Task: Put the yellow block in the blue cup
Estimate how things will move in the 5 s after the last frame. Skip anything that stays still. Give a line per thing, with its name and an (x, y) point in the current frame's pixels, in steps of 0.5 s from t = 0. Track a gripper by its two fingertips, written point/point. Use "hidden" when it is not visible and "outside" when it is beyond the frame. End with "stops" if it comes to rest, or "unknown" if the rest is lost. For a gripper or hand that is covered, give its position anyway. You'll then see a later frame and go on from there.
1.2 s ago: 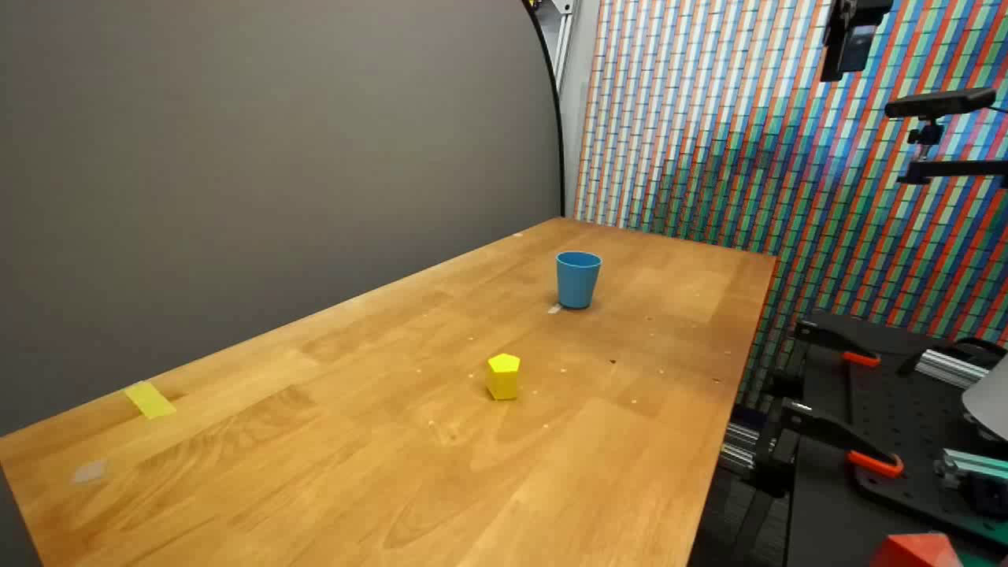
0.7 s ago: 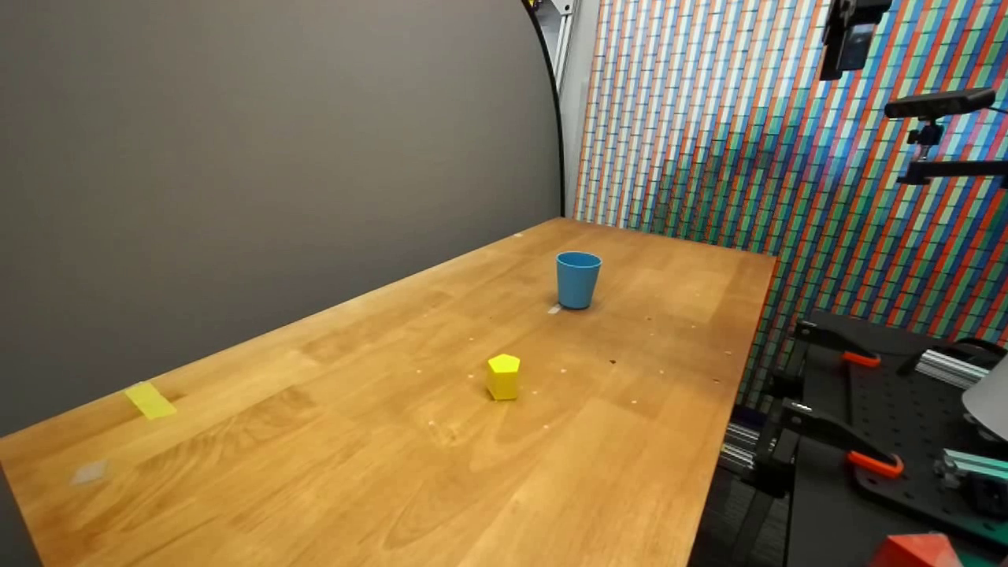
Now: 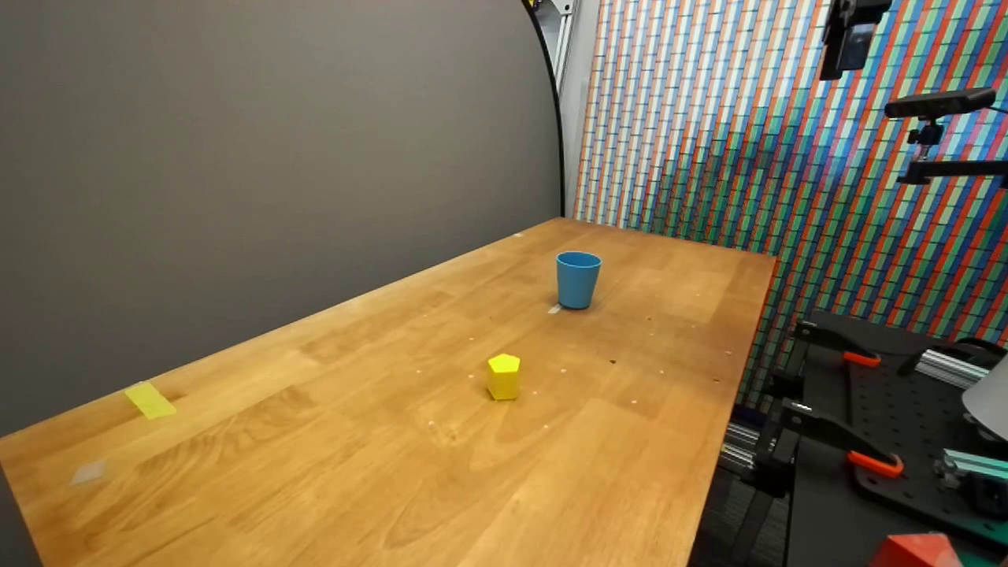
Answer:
yellow pentagonal block: (504, 376) (504, 376) (504, 376) (504, 376) (504, 376) (504, 376) (506, 367) (525, 299) (543, 230) (563, 182) (582, 222)
gripper: (829, 80)/(847, 73) (765, 88)/(780, 74) (610, 127)/(613, 119) (524, 225)/(522, 237) (510, 286)/(504, 311) (512, 319)/(502, 355) (511, 341)/(500, 381) (510, 355)/(502, 374) (525, 244)/(510, 255) (575, 173)/(558, 180) (591, 215)/(573, 222)

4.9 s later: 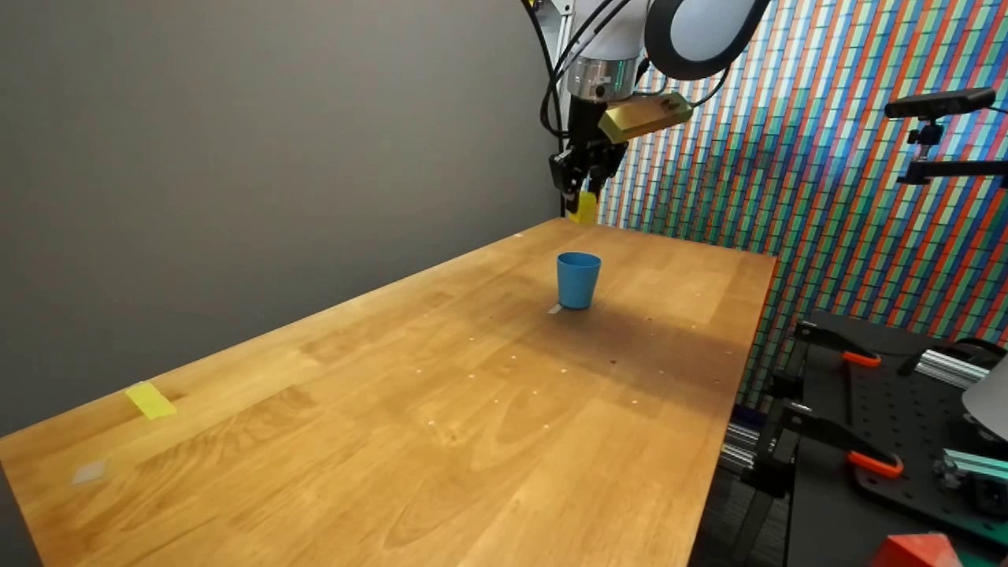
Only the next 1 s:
yellow pentagonal block: (583, 208) (581, 261) hidden
gripper: (590, 203)/(572, 211) (592, 237)/(570, 246) (589, 201)/(550, 214)

